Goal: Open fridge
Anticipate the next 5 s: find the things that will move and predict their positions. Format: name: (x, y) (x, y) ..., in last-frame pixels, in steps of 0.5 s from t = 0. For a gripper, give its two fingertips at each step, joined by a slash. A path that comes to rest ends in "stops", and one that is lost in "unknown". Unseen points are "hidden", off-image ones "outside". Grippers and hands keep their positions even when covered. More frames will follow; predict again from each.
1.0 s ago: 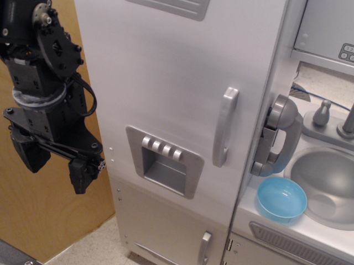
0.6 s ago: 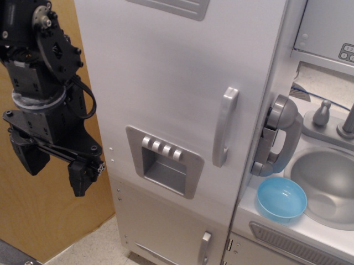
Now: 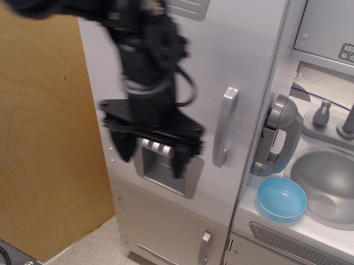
white fridge door with dispenser: (177, 100) (177, 100) (177, 100) (177, 100) (177, 100) (170, 109) (165, 112) (165, 112) (165, 112) (162, 114) (156, 117)
black robot gripper: (127, 161)/(178, 178) (182, 160)/(232, 177) (201, 139)/(247, 154) (200, 129)/(240, 143) (211, 136)/(227, 142) (192, 162)/(213, 172) (194, 209)/(235, 236) (232, 211)/(284, 241) (279, 209)/(329, 237) (260, 195)/(308, 219) (229, 183)/(277, 203)

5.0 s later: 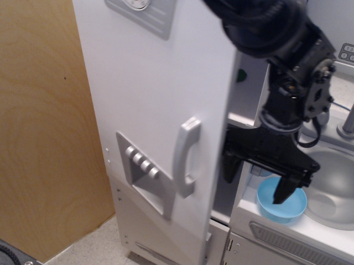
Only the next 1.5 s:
white fridge door with dispenser: (156, 117) (118, 123) (54, 131) (45, 134)
black robot gripper: (229, 183)/(277, 203) (173, 205)/(221, 232) (98, 213)/(145, 237) (64, 190)/(111, 208)

